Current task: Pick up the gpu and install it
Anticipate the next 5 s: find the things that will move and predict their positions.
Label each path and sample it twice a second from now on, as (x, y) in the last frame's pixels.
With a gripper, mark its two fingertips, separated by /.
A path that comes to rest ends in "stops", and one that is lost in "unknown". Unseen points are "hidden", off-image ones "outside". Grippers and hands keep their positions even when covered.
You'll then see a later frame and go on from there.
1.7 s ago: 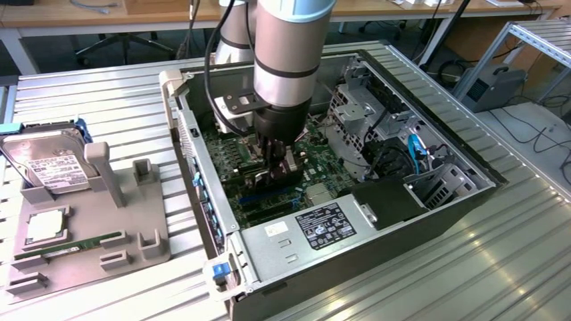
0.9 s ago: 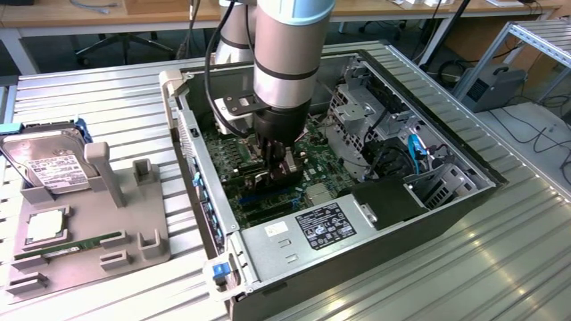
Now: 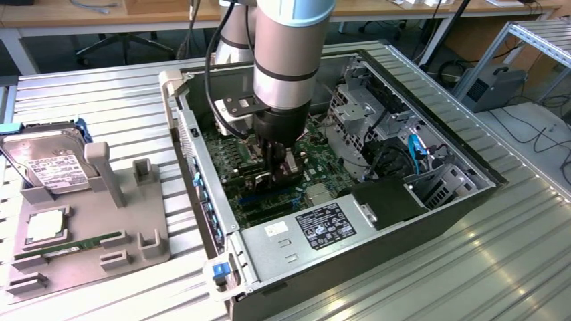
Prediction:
gripper: (269, 173)/(274, 183) (268, 171)/(275, 184) (269, 166)/(276, 179) (270, 159)/(277, 172) (274, 159)/(278, 166) (282, 160)/(282, 161) (273, 163)/(274, 164) (259, 169)/(259, 169) (253, 172)/(253, 173) stops

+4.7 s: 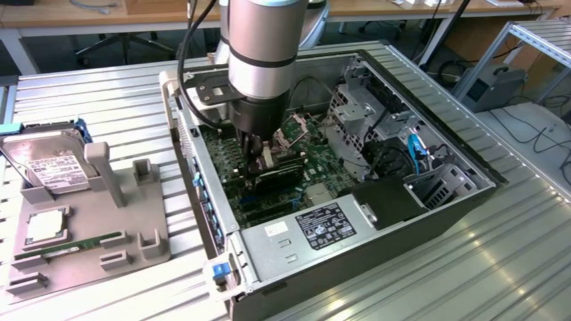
gripper: (250, 175)/(250, 176) (250, 175)/(250, 176) (250, 175)/(250, 175) (248, 173)/(249, 173) (248, 171)/(248, 171) (248, 172)/(248, 173) (247, 173)/(248, 174) (248, 172)/(248, 172) (250, 168)/(250, 168) (258, 167)/(258, 167) (267, 166)/(267, 166)

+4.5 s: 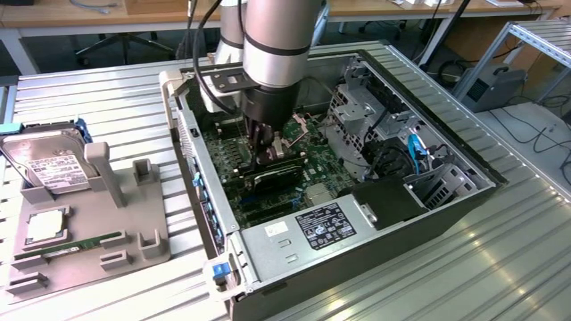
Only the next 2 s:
gripper: (258, 167)/(258, 167) (267, 166)/(267, 166) (274, 166)/(274, 166) (283, 163)/(283, 164) (285, 163)/(285, 163)

